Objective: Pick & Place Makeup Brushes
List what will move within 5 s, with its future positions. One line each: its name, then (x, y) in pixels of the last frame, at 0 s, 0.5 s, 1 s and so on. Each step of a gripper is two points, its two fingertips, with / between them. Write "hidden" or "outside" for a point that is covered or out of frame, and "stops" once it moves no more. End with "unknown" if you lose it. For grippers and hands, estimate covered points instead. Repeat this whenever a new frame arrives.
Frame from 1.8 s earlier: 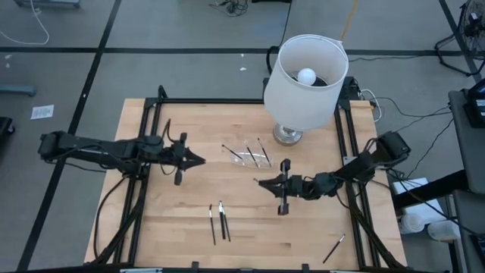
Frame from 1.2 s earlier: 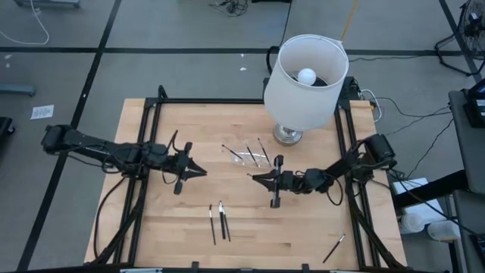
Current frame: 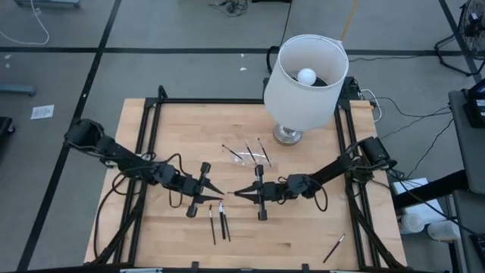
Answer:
thin black makeup brush: (246, 193) (242, 194) (238, 195) (238, 195) (236, 192) (233, 182) (231, 169) (228, 156) (232, 154) stops
robot's left gripper: (225, 195)/(223, 200) (228, 188)/(225, 200) (227, 190)/(225, 200) (226, 195)/(226, 196) (226, 193)/(226, 194) (216, 175)/(216, 175) (209, 156)/(209, 157) (217, 151)/(218, 151) (230, 153)/(230, 153) (235, 149)/(236, 150) (237, 149)/(237, 150)
robot's right gripper: (235, 192)/(235, 192) (232, 193)/(232, 193) (227, 193)/(227, 193) (227, 193)/(227, 193) (227, 196)/(227, 192) (227, 195)/(228, 187) (230, 198)/(230, 195) (242, 186)/(242, 185) (246, 181)/(246, 181) stops

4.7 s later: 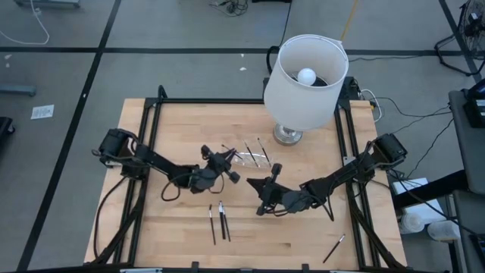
robot's left gripper: (235, 149)/(236, 150) (236, 149)/(236, 149) (234, 150)/(238, 153) (217, 148)/(221, 155) (202, 162)/(202, 162) (195, 166)/(195, 167) (194, 162)/(195, 163) (195, 156)/(195, 158) stops
robot's right gripper: (247, 179)/(247, 179) (247, 179)/(247, 179) (247, 178)/(247, 178) (246, 179)/(246, 179) (242, 187)/(242, 187) (245, 193)/(245, 193) (223, 231)/(223, 231) (222, 228)/(222, 228) (225, 226)/(225, 226) (229, 221)/(229, 221) (223, 222)/(223, 222)

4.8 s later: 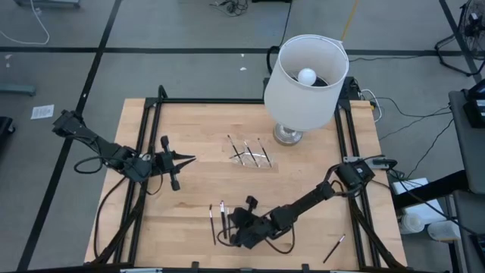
thick black makeup brush: (224, 220) (227, 220) (230, 219) (250, 217) (264, 219) (276, 224) (289, 229) (300, 232) stops
thin black makeup brush: (229, 224) (231, 224) (235, 224) hidden hidden hidden hidden hidden (310, 244) stops
robot's right gripper: (227, 216)/(227, 216) (225, 224)/(225, 224) (226, 224)/(226, 224) (231, 224)/(231, 224) (237, 231)/(237, 231) (319, 264)/(319, 264) (323, 248)/(323, 248) (327, 228)/(327, 228) (317, 223)/(317, 223) (309, 216)/(309, 216) (303, 209)/(303, 209)

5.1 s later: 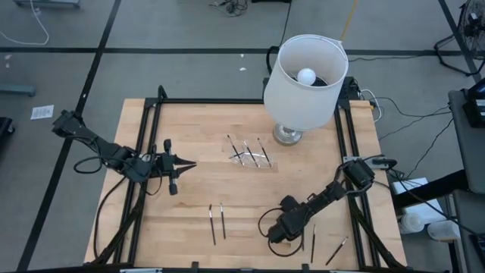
thick black makeup brush: (303, 232) (303, 232) (303, 232) (303, 232) (304, 232) (308, 230) (298, 224) (283, 210) (266, 183) (273, 158) (271, 154)
thin black makeup brush: (313, 243) (313, 243) (313, 243) (313, 243) (314, 243) (322, 241) (337, 238) (346, 237) stops
thin black makeup brush: (337, 251) (337, 251) (337, 251) (337, 251) (337, 251) (339, 250) (346, 250) (351, 249) stops
robot's right gripper: (301, 207)/(301, 207) (287, 198)/(287, 198) (283, 223)/(291, 219) (291, 225)/(304, 222) (299, 226)/(309, 223) (306, 223)/(306, 223) (295, 213)/(296, 213) (269, 199)/(269, 199) (257, 174)/(257, 174) (266, 147)/(266, 147) (265, 146)/(265, 146)

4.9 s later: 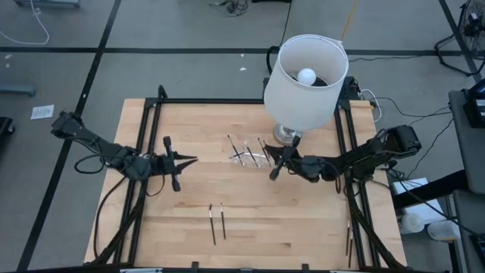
robot's right gripper: (265, 146)/(265, 146) (264, 145)/(264, 145) (254, 145)/(254, 145) (259, 143)/(259, 143) (256, 149)/(256, 149) (263, 142)/(263, 142) (260, 142)/(260, 142) (260, 144)/(260, 144) stops

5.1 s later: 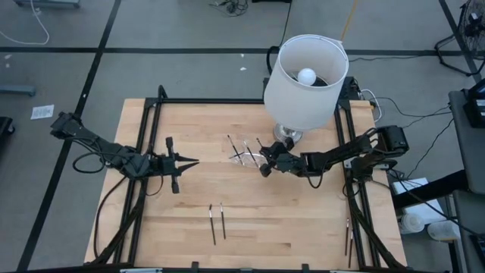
robot's right gripper: (260, 148)/(261, 147) (257, 148)/(258, 146) (263, 151)/(263, 151) (301, 205)/(301, 205) (332, 239)/(332, 239) (343, 239)/(343, 239) (349, 239)/(349, 239) (351, 235)/(351, 235) (350, 235)/(350, 235) (345, 235)/(345, 235) (338, 231)/(338, 231)

